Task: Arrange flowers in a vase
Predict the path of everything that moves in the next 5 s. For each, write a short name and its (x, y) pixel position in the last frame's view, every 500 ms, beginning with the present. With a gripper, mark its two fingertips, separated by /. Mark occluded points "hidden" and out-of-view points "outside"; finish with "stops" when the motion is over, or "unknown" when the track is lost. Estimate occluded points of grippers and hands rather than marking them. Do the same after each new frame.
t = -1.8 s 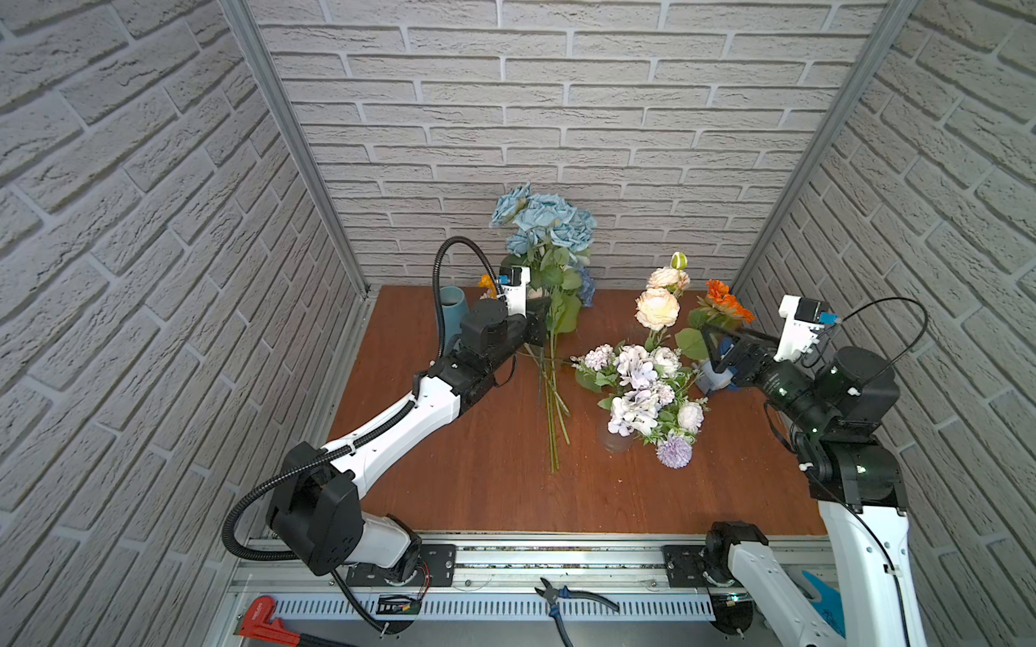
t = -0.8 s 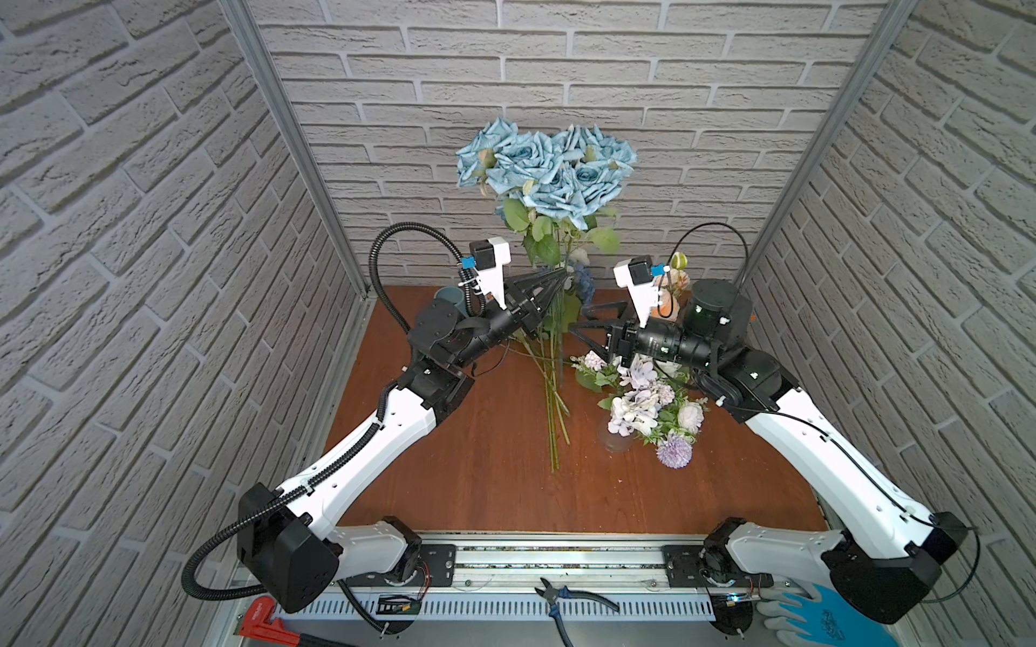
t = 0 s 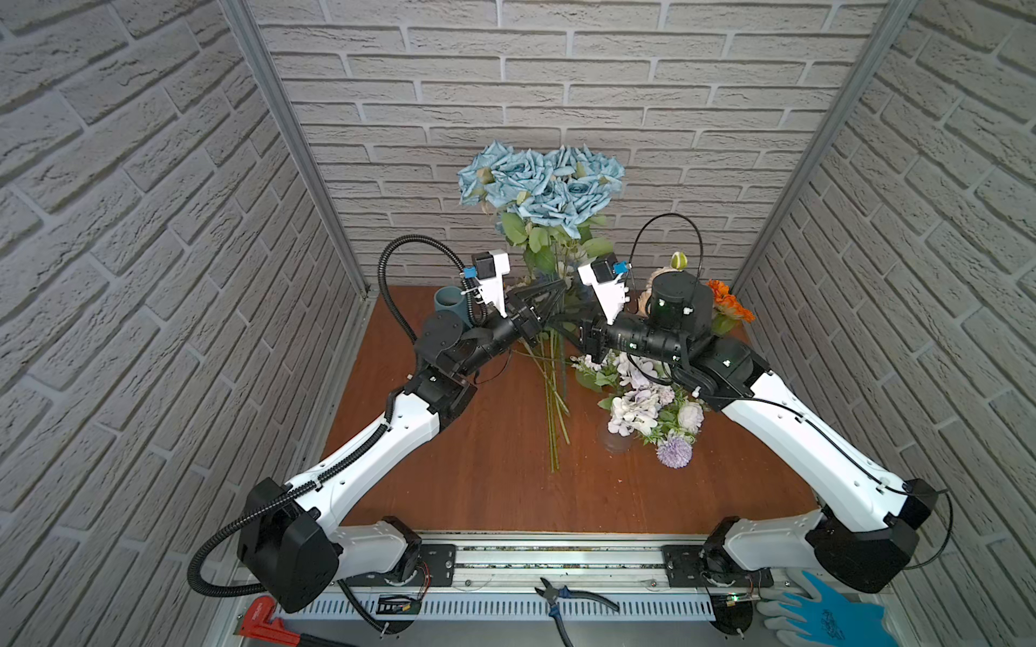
blue rose bunch: (546, 223) (557, 230) (572, 233) (651, 226) (776, 239) (807, 274) (812, 294) (814, 305) (816, 312) (790, 309) (761, 308)
pink, peach and orange mixed bouquet: (656, 372) (656, 372) (656, 372) (656, 372) (656, 372) (657, 370) (655, 355) (653, 352) (649, 353) (642, 352) (638, 351)
robot's left gripper: (565, 284)/(566, 285) (575, 293)/(576, 294) (579, 299)/(581, 301) (559, 314)/(591, 341) (583, 409)/(612, 444) (628, 434)/(653, 469) (627, 383)/(659, 414) (607, 365)/(642, 391) (596, 370)/(631, 395) (587, 371)/(623, 395) (581, 369)/(617, 392)
robot's right gripper: (547, 320)/(555, 312) (549, 320)/(558, 312) (555, 323)/(557, 322) (608, 309)/(611, 308) (724, 319)/(728, 318) (737, 346)/(742, 347) (734, 354)/(737, 355) (718, 357)/(721, 358) (706, 348)/(708, 348) (682, 341)/(684, 341) (666, 349)/(668, 348)

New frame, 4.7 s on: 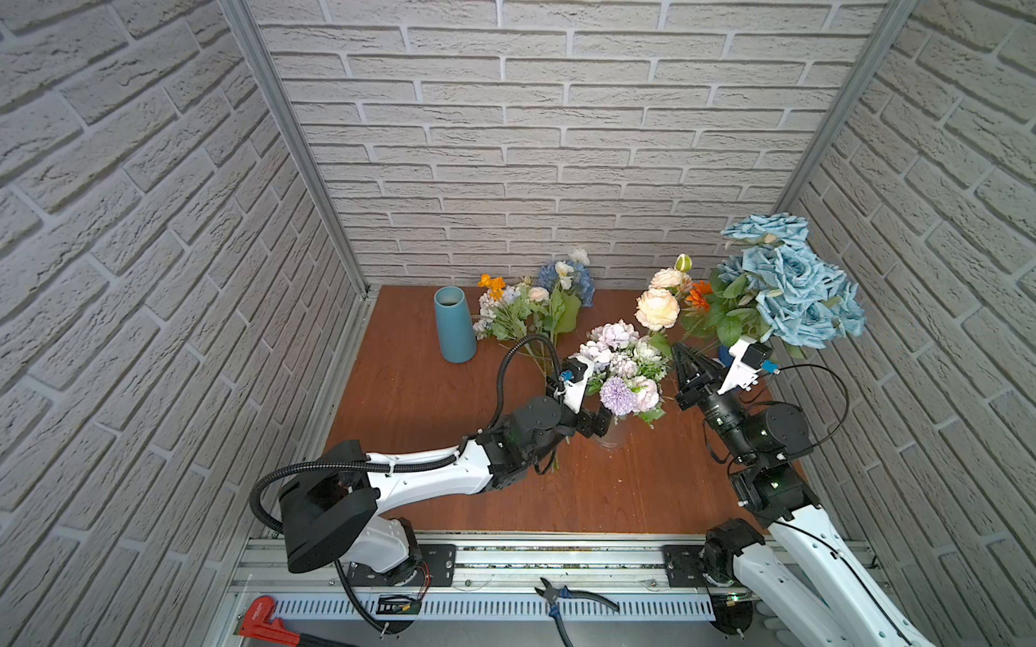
blue rose bunch: (772, 306) (752, 309) (722, 313) (690, 323) (691, 328) (685, 336) (684, 343) (667, 352) (668, 358) stops
robot's left gripper: (584, 370)/(620, 393) (578, 369)/(614, 391) (575, 370)/(611, 391) (573, 369)/(609, 390) (569, 371)/(605, 392) (567, 371)/(604, 392) (563, 372)/(600, 392) (562, 371)/(599, 391) (559, 368)/(599, 390) (551, 369)/(592, 390) (538, 364)/(580, 380)
robot's right gripper: (672, 345)/(674, 344) (666, 347)/(668, 346) (656, 356)/(659, 355) (649, 365)/(665, 359) (669, 367)/(698, 359) (669, 350)/(680, 349) (690, 368)/(692, 368) (665, 372)/(666, 372) (661, 376)/(663, 376) (666, 383)/(685, 380) (660, 407)/(691, 406)

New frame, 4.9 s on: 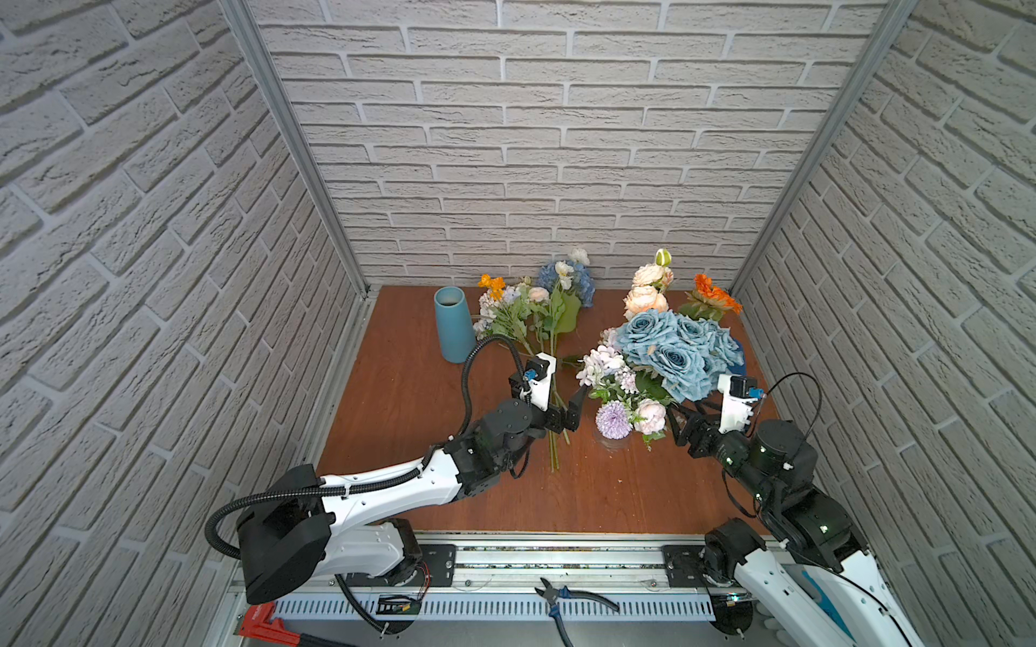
blue rose bunch: (670, 364) (671, 368) (668, 370) (665, 366) (661, 362) (657, 359) (654, 356) (654, 353) (657, 348) (683, 305) (687, 269)
clear glass vase: (614, 425) (614, 425) (613, 425) (612, 424) (609, 423) (605, 420) (605, 417) (609, 412) (617, 406) (638, 374) (638, 334)
pink, peach and orange mixed bouquet: (644, 362) (644, 364) (642, 365) (641, 362) (639, 358) (636, 354) (635, 351) (636, 346) (641, 340) (667, 298) (669, 259)
robot's left gripper: (544, 366)/(585, 384) (526, 361)/(568, 373) (523, 360)/(565, 370) (523, 362)/(564, 372) (523, 367)/(563, 377) (542, 381)/(578, 393) (554, 380)/(588, 394) (554, 380)/(589, 394) (551, 377)/(586, 391) (546, 379)/(581, 393) (533, 377)/(569, 389)
robot's right gripper: (665, 403)/(693, 401) (639, 429)/(674, 430) (616, 444)/(646, 433) (605, 433)/(638, 416) (599, 416)/(634, 401) (595, 406)/(630, 389) (595, 395)/(631, 380) (597, 387)/(622, 377) (606, 380)/(633, 372) (630, 343)/(658, 338) (637, 290)/(663, 289)

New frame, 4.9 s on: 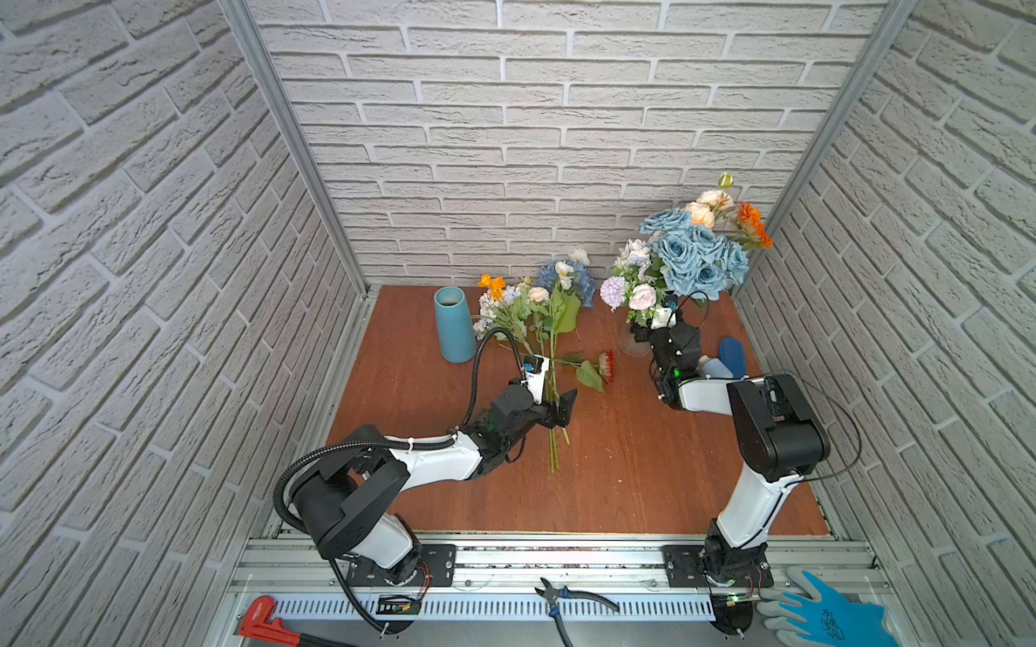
teal ceramic vase: (455, 325) (455, 325) (455, 325) (455, 325) (455, 325) (456, 324) (457, 324) (464, 332) (476, 346) (489, 364) (501, 381)
robot's left gripper: (539, 378)/(575, 391) (492, 369)/(529, 373) (453, 374)/(491, 368) (416, 348)/(454, 335) (423, 321)/(460, 313) (438, 316)/(473, 316) (440, 308)/(470, 309) (442, 325)/(474, 328) (459, 341)/(491, 346) (470, 352)/(501, 359) (484, 366)/(515, 374)
robot's right gripper: (634, 301)/(661, 298) (637, 286)/(662, 284) (636, 286)/(664, 284) (639, 287)/(676, 286) (635, 311)/(672, 310) (615, 334)/(649, 330) (608, 353)/(642, 349) (604, 356)/(637, 351) (589, 358)/(621, 350) (580, 362)/(612, 353) (573, 364)/(604, 354)

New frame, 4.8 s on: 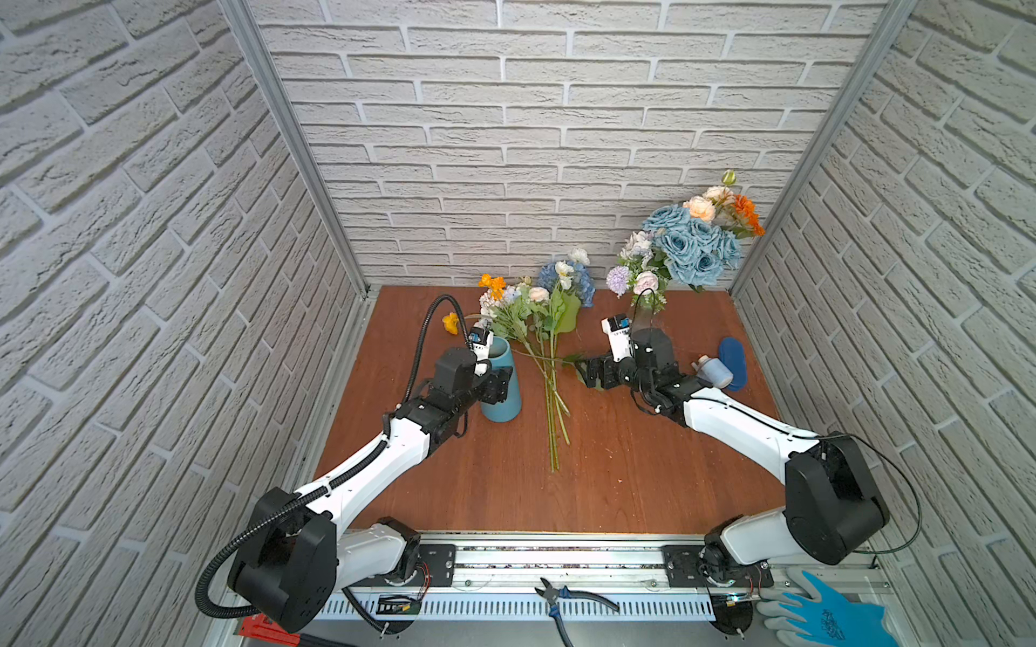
red flower with leafy stem: (580, 366) (580, 366) (580, 366) (580, 366) (580, 365) (580, 364) (586, 360) (594, 349) (601, 338) (597, 320) (588, 293)
robot's left gripper: (480, 362)/(511, 369) (480, 365)/(514, 373) (472, 356)/(512, 363) (455, 358)/(497, 361) (443, 364)/(485, 364) (442, 364)/(483, 364) (442, 366)/(483, 365) (442, 365)/(484, 364) (442, 365)/(484, 364) (443, 363)/(484, 361) (432, 360)/(470, 351)
robot's right gripper: (575, 363)/(607, 353) (565, 355)/(588, 347) (555, 362)/(577, 369) (536, 358)/(552, 366) (535, 360)/(548, 373) (537, 348)/(546, 362) (550, 355)/(552, 361) (563, 357)/(566, 361) (575, 366)/(576, 367) (576, 365)/(577, 367) (575, 335)/(577, 335)

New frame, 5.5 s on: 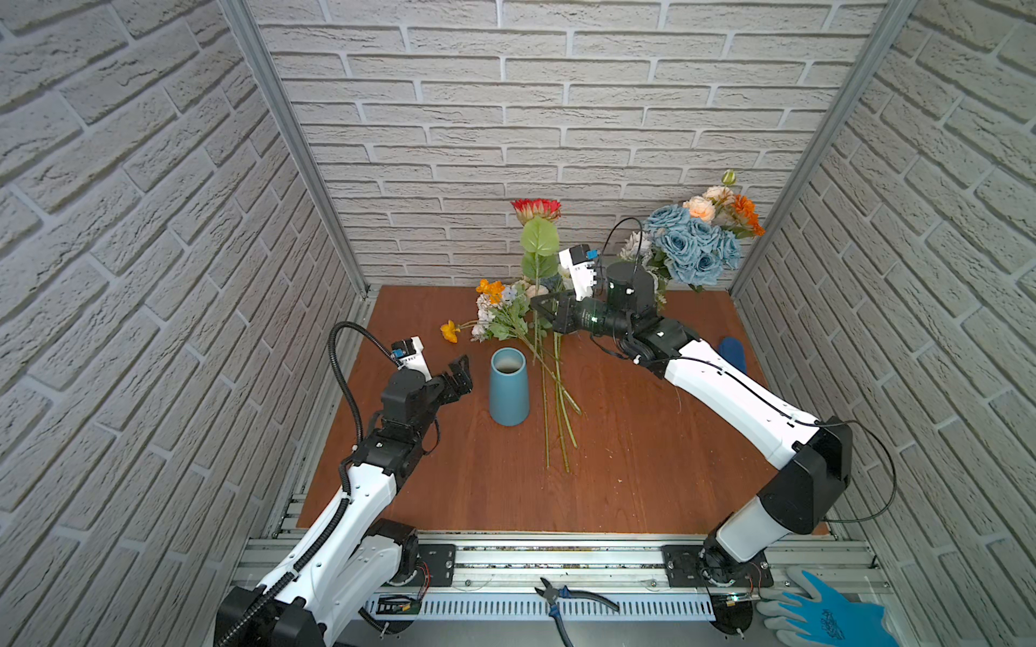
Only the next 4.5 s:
red flower with leafy stem: (537, 256) (509, 262) (494, 299) (477, 325) (482, 323) (482, 323) (486, 324) (499, 339) stops
yellow-orange flower sprig: (508, 333) (508, 333) (508, 333) (508, 333) (508, 333) (508, 333) (508, 333) (508, 333) (513, 334) (534, 327)
robot's left gripper: (428, 368)/(465, 357) (430, 372)/(466, 360) (430, 371)/(466, 359) (433, 371)/(468, 359) (435, 372)/(470, 360) (430, 355)/(465, 344) (435, 336)/(470, 327) (447, 327)/(482, 321) (444, 322)/(480, 317) (434, 329)/(471, 322)
robot's right gripper: (532, 302)/(533, 301) (505, 305)/(507, 304) (495, 340)/(497, 338) (497, 358)/(502, 352) (520, 350)/(529, 342) (549, 343)/(560, 337) (535, 338)/(547, 333) (526, 353)/(537, 348) (537, 354)/(538, 353) (558, 349)/(559, 348)

